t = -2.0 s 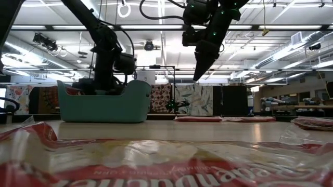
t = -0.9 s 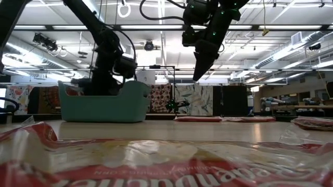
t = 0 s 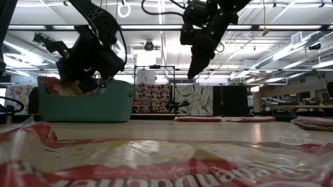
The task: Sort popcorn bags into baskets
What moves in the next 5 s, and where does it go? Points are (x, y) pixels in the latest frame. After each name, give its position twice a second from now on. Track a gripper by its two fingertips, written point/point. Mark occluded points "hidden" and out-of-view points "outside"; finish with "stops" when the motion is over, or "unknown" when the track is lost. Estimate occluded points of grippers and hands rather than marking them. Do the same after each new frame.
teal plastic basket: (86, 103) (76, 103) (77, 103) (76, 103) (91, 103) (91, 103) (72, 102) (67, 102) (65, 102) stops
red popcorn bag: (66, 94) (59, 101) (60, 102) hidden hidden hidden (47, 96) (46, 97) (42, 97) hidden hidden
robot's left gripper: (62, 81)/(62, 82) (55, 93)/(55, 94) (54, 95)/(55, 99) (67, 85)/(71, 91) (109, 113)/(111, 115) (114, 126)/(114, 127) (75, 118)/(75, 118) (78, 105)/(78, 105) (76, 118)/(76, 118) (35, 108)/(35, 108) (34, 99)/(36, 100)
robot's right gripper: (188, 75)/(188, 78) (184, 70)/(184, 74) (189, 71)/(189, 76) (190, 72)/(191, 77) (193, 73)/(194, 78) (194, 73)/(196, 79) (193, 74)/(195, 79) (195, 76)/(197, 80) (192, 76)/(195, 80) (188, 74)/(192, 79) (188, 74)/(192, 79)

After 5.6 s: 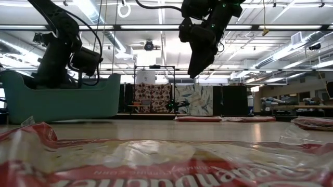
teal plastic basket: (62, 99) (65, 102) (65, 102) (64, 102) (64, 102) (65, 102) (65, 102) (70, 102) (75, 102) stops
robot's left gripper: (24, 114)/(41, 118) (47, 118)/(60, 119) (46, 115)/(48, 115) (35, 76)/(36, 77) (48, 89)/(49, 89) (27, 97)/(35, 100) (90, 102)/(101, 102) (86, 120)/(97, 120) (97, 116)/(97, 116) (102, 73)/(103, 73) (91, 95)/(103, 92)
robot's right gripper: (189, 74)/(191, 78) (189, 74)/(191, 78) (187, 73)/(189, 77) (183, 73)/(185, 76) (182, 70)/(182, 74) (189, 73)/(188, 77) (191, 74)/(191, 78) (194, 75)/(194, 79) (190, 70)/(191, 74) (181, 61)/(181, 66) (182, 61)/(183, 67)

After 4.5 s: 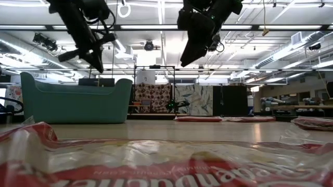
red popcorn bag: hidden hidden hidden hidden (111, 70) (135, 0) hidden hidden hidden hidden (155, 2)
robot's left gripper: (102, 73)/(103, 73) (91, 95)/(103, 92) (91, 119)/(106, 118) (93, 123)/(94, 123) (102, 73)/(102, 73) outside outside outside outside (135, 9)/outside outside
robot's right gripper: (181, 61)/(181, 66) (182, 61)/(183, 67) (185, 63)/(185, 68) (187, 54)/(189, 57) (188, 35)/(190, 40) (168, 8)/(168, 9) outside outside outside (153, 17)/(153, 18) outside/(153, 1)

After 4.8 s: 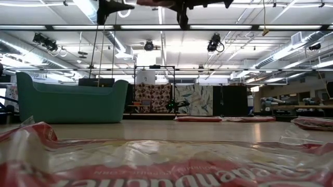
teal plastic basket: (72, 102) (72, 102) (72, 102) (72, 102) (76, 103) (89, 103) (107, 103) (106, 103) (99, 103) (89, 103) (81, 102)
red popcorn bag: (156, 2) (149, 7) (116, 37) (59, 76) (85, 88) (111, 102) hidden hidden hidden hidden hidden
robot's left gripper: (135, 8)/outside (153, 8)/outside (111, 41)/(113, 38) (56, 71)/(59, 70) (83, 84)/(85, 84) (112, 99)/(114, 99) (116, 112)/(121, 110) (99, 110)/(112, 107) (118, 118)/(128, 115) (91, 107)/(97, 109) (88, 68)/(94, 67)
robot's right gripper: outside/(154, 0) outside/(153, 2) (166, 24)/(169, 34) (167, 24)/(169, 35) (167, 23)/(169, 34) (169, 24)/(171, 35) (171, 25)/(173, 37) (170, 26)/(173, 38) (169, 26)/(172, 38) (181, 44)/(185, 49) (183, 81)/(185, 81)

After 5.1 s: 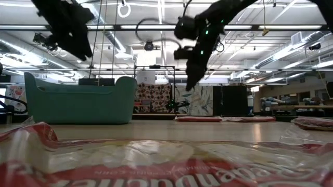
teal plastic basket: (81, 102) (81, 102) (81, 102) (81, 102) (81, 102) (80, 102) (80, 102) (80, 102) (80, 102) (86, 102) (92, 103)
red popcorn bag: (199, 119) (199, 119) (197, 116) (181, 116) (161, 121) (161, 121) (160, 121) (124, 44) (104, 69) (106, 96) hidden
robot's left gripper: (86, 60)/(92, 57) (78, 41)/(81, 33) (72, 27)/(74, 18) (43, 48)/(48, 45) (33, 54)/(34, 53) (39, 53)/(40, 52) (38, 53)/(40, 53) (35, 54)/(33, 54) (33, 54)/(31, 53) (35, 54)/(31, 53) (38, 53)/(34, 52)
robot's right gripper: (186, 91)/(187, 89) (197, 117)/(197, 113) (202, 122)/(202, 121) (175, 68)/(175, 68) (148, 49)/(147, 49) (185, 115)/(173, 111) (173, 130)/(169, 127) (144, 22)/(144, 22) (103, 51)/(104, 52) (114, 93)/(114, 93) (114, 86)/(120, 91)

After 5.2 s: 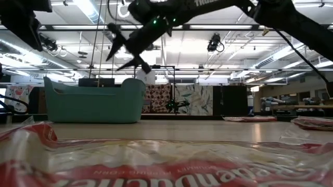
red popcorn bag: (250, 119) (250, 119) (250, 119) (247, 120) (243, 121) (239, 122) (246, 122) (197, 82) (137, 54) (124, 82) (124, 99)
robot's left gripper: (42, 52)/(39, 50) (42, 51)/(38, 48) (44, 50)/(43, 46) (53, 46)/(52, 42) (54, 46)/(53, 42) (65, 38)/(63, 34) (45, 47)/(46, 47) (40, 61)/(41, 62) (43, 59)/(45, 61) (52, 59)/(54, 60) (57, 59)/(59, 60)
robot's right gripper: (108, 61)/(116, 70) (185, 66)/(198, 66) (219, 96)/(230, 92) (235, 123)/(246, 118) (244, 109)/(249, 105) (202, 112)/(219, 109) (220, 128)/(232, 125) (197, 95)/(198, 95) (130, 27)/(130, 28) (132, 77)/(132, 77) (119, 91)/(120, 92)

